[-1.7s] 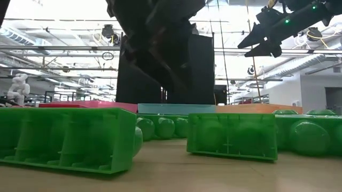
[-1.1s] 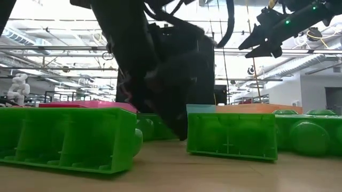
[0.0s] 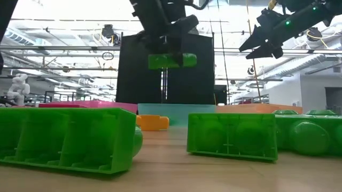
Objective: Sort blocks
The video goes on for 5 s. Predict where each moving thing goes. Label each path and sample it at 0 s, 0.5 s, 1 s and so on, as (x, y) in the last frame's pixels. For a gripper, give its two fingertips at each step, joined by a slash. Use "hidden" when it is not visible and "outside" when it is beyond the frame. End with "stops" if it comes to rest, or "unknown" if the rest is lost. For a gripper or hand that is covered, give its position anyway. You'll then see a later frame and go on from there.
long green block: (173, 61) (165, 77) (158, 92) (157, 101) (167, 121) stops
robot's left gripper: (171, 56)/(181, 55) (159, 76)/(166, 76) (157, 89)/(165, 87) (153, 95)/(162, 93) (167, 79)/(178, 72) (124, 66)/(129, 55) (65, 72)/(39, 65) (64, 90)/(27, 91) (72, 102)/(35, 104) (66, 116)/(35, 117) (65, 117)/(47, 118)

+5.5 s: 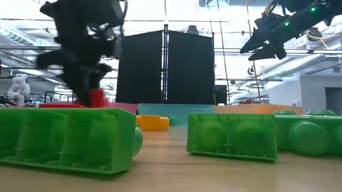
red block: (92, 100) (111, 71) (93, 86) (84, 99) hidden hidden hidden hidden hidden hidden hidden
red block: hidden hidden hidden hidden hidden hidden hidden hidden hidden (99, 114) (112, 94)
robot's left gripper: (97, 95)/(91, 96) (110, 63)/(116, 63) (88, 84)/(95, 85) (80, 96)/(88, 97) (89, 95)/(102, 94) (125, 62)/(132, 51) (117, 82)/(126, 74) (105, 102)/(115, 98) (103, 120)/(115, 119) (102, 120)/(110, 119) (119, 89)/(128, 87)

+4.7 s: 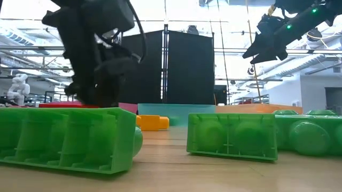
red block: (99, 114) (120, 80) hidden hidden hidden hidden hidden hidden hidden hidden hidden
robot's left gripper: (108, 111)/(117, 109) (127, 76)/(136, 75) (115, 80)/(124, 82) (117, 94)/(127, 94) (138, 78)/(147, 72) (141, 52)/(144, 38) (97, 73)/(108, 60) (81, 85)/(93, 76) (78, 110)/(91, 106) (73, 125)/(82, 123) (80, 92)/(86, 91)

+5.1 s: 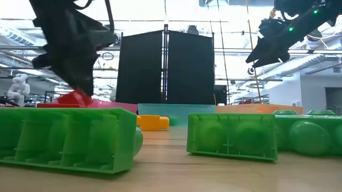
red block: (75, 101) (104, 114) (108, 115) (108, 115) (108, 115) (108, 115) (108, 115) (108, 115) (119, 104) (129, 93) (122, 88)
robot's left gripper: (86, 84)/(91, 83) (101, 58)/(101, 58) (127, 65)/(127, 65) (120, 81)/(116, 81) (116, 96)/(109, 98) (121, 87)/(115, 88) (118, 90)/(110, 91) (112, 105)/(101, 109) (105, 108)/(100, 110) (118, 99)/(117, 99) (126, 64)/(130, 65)

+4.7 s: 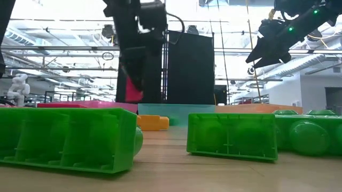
red block: (134, 89) (115, 88) (99, 90) (97, 98) hidden hidden hidden hidden hidden hidden hidden
robot's left gripper: (138, 82)/(140, 82) (109, 66)/(114, 67) (94, 88)/(100, 89) (94, 97)/(99, 98) (110, 87)/(120, 84) (145, 45)/(143, 29) (145, 66)/(119, 61) (135, 90)/(97, 91) (136, 107)/(95, 111) (125, 125)/(96, 129) (142, 109)/(132, 109)
robot's right gripper: (246, 62)/(254, 68) (246, 62)/(254, 68) (247, 62)/(255, 68) (247, 62)/(255, 68) (247, 63)/(255, 68) (248, 65)/(256, 69) (250, 66)/(257, 71) (252, 69)/(260, 73) stops

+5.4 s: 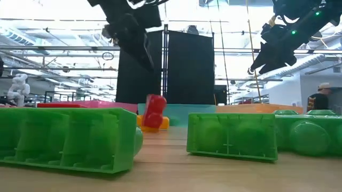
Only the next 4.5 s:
red block: (154, 111) (153, 115) (152, 115) (149, 117) (143, 119) (137, 122) (134, 123) (134, 123) (135, 123) (119, 83)
robot's left gripper: (152, 61)/(151, 60) (163, 35)/(163, 32) (166, 54)/(160, 38) (162, 86)/(163, 77) (156, 91)/(162, 86) (114, 94)/(134, 90) (119, 102)/(145, 95) (118, 131)/(146, 128) (124, 125)/(142, 122) (125, 83)/(137, 79)
robot's right gripper: (252, 69)/(260, 73) (252, 69)/(260, 73) (253, 70)/(261, 74) (257, 73)/(264, 77) stops

